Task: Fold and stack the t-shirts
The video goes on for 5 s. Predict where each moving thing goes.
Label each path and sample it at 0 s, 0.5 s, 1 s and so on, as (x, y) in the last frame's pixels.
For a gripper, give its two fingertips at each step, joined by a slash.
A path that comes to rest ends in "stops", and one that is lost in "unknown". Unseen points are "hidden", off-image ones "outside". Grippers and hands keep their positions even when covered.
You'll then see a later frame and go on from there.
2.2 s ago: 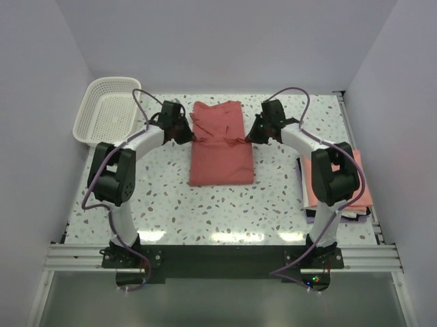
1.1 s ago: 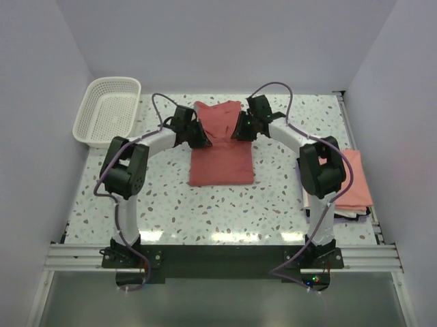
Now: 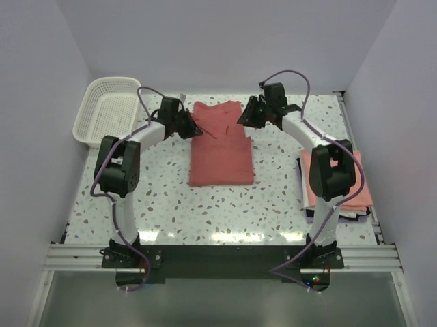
red t-shirt: (221, 145) (221, 145) (221, 145) (221, 145) (221, 145) (221, 145) (221, 150) (221, 165) (219, 180) stops
robot's left gripper: (203, 133)/(203, 133) (213, 153)/(213, 153) (212, 166)/(212, 166) (222, 167)/(222, 167) (221, 186)/(221, 186) (218, 170)/(218, 170) (210, 177)/(210, 177) (208, 202)/(208, 202) (200, 210)/(201, 209) (191, 117)/(197, 115) (190, 135)/(198, 134)
robot's right gripper: (238, 122)/(243, 124) (219, 139)/(223, 141) (218, 142)/(223, 144) (227, 148)/(231, 150) (238, 175)/(242, 178) (241, 172)/(246, 174) (244, 177)/(249, 179) (248, 203)/(253, 204) (255, 209)/(261, 210) (239, 138)/(249, 139) (230, 132)/(240, 132)

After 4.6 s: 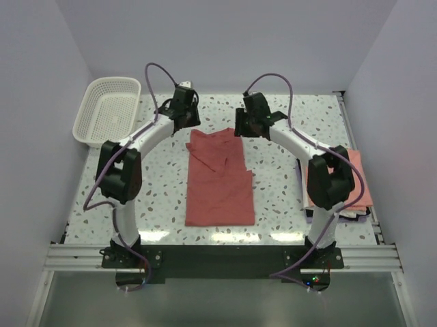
robot's left gripper: (192, 121)/(198, 120) (190, 133)/(198, 133) (193, 135)/(196, 135) (193, 135)/(194, 135) (193, 135)/(194, 135) (193, 134)/(194, 134) (191, 134)/(192, 134) (190, 133)/(191, 133) (182, 123)/(191, 122) (192, 118)/(197, 118) (204, 134)/(206, 134)
robot's right gripper: (235, 133)/(245, 133) (230, 132)/(239, 132) (231, 137)/(239, 137) (238, 136)/(238, 136) (236, 132)/(241, 132) (234, 137)/(237, 137) (241, 132)/(241, 132) (246, 130)/(246, 130) (246, 137)/(254, 137) (241, 144)/(248, 145) (239, 153)/(242, 153)

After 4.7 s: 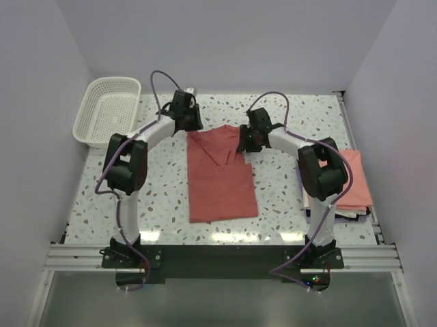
robot's left gripper: (199, 127)/(203, 126) (202, 137)/(203, 137) (202, 137)/(202, 137) (200, 128)/(203, 128) (199, 123)/(203, 122) (196, 134)/(200, 133) (194, 134)/(198, 134) (193, 136)/(196, 135) (191, 139)/(195, 138) (190, 147)/(195, 146) (207, 160)/(211, 159)
robot's right gripper: (239, 149)/(246, 150) (241, 153)/(241, 153) (246, 155)/(246, 155) (247, 154)/(254, 155) (237, 143)/(244, 143) (227, 151)/(234, 152) (225, 153)/(227, 153) (214, 159)/(215, 158) (204, 164)/(206, 164) (198, 167)/(206, 167) (224, 153)/(229, 154)

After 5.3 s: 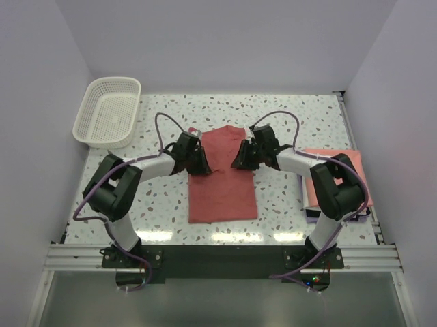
robot's left gripper: (208, 172)/(211, 171) (204, 170)/(207, 169) (196, 158)/(201, 157) (191, 175)/(194, 174) (185, 176)/(191, 174) (186, 211)/(192, 209) (189, 219)/(195, 217) (191, 222)/(197, 220) (190, 226)/(196, 222) (194, 224)/(197, 222) (195, 226)/(196, 225)
robot's right gripper: (232, 165)/(237, 167) (238, 166)/(242, 168) (245, 155)/(250, 157) (247, 172)/(251, 174) (252, 174)/(260, 177) (256, 213)/(264, 216) (252, 220)/(258, 222) (253, 216)/(258, 219) (254, 214)/(259, 217) (255, 215)/(258, 217) (257, 220)/(257, 220)

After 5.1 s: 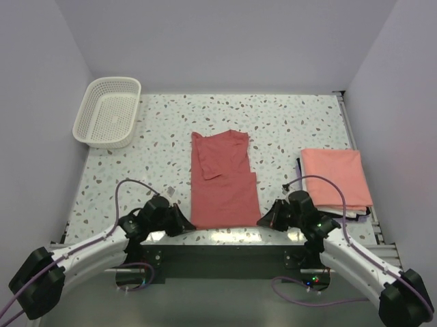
red t-shirt: (223, 182) (228, 188) (229, 182) (228, 172) (227, 162) (225, 153) (224, 149) (223, 150) stops
robot's left gripper: (194, 228)/(195, 228) (192, 229)/(193, 229) (197, 208)/(197, 208) (199, 164)/(200, 164) (200, 127)/(201, 127) (188, 118)/(195, 112) (208, 122)/(208, 122) (201, 131)/(202, 130) (203, 125)/(209, 122) (241, 171)/(245, 171) (241, 174)/(246, 173)
robot's right gripper: (258, 223)/(258, 223) (264, 230)/(264, 230) (267, 208)/(267, 208) (261, 167)/(261, 167) (251, 126)/(251, 127) (254, 119)/(262, 124) (234, 132)/(242, 135) (239, 154)/(246, 157) (254, 147)/(265, 152) (253, 152)/(266, 158) (247, 157)/(258, 161)

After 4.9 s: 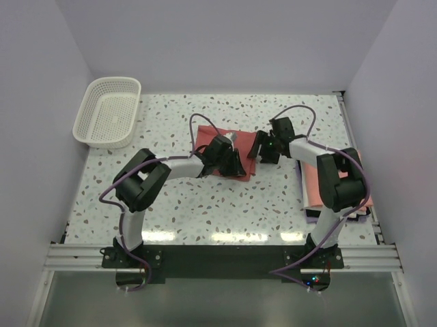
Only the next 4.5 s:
red t-shirt: (224, 153) (223, 153) (231, 150) (255, 143) (285, 136) (317, 135) (329, 135) (336, 130) (339, 138) (339, 158)
robot's left gripper: (241, 174)/(246, 173) (242, 174)/(246, 173) (238, 157)/(241, 157) (222, 151)/(226, 151) (220, 154)/(224, 154) (224, 151)/(227, 152) (224, 153)/(228, 153) stops
robot's right gripper: (249, 156)/(261, 161) (243, 155)/(248, 157) (251, 154)/(251, 154) (279, 138)/(279, 138) (308, 124)/(308, 124) (335, 121)/(335, 122) (344, 119)/(345, 119) (353, 111)/(353, 111) (360, 110)/(360, 110) (359, 128)/(361, 131)

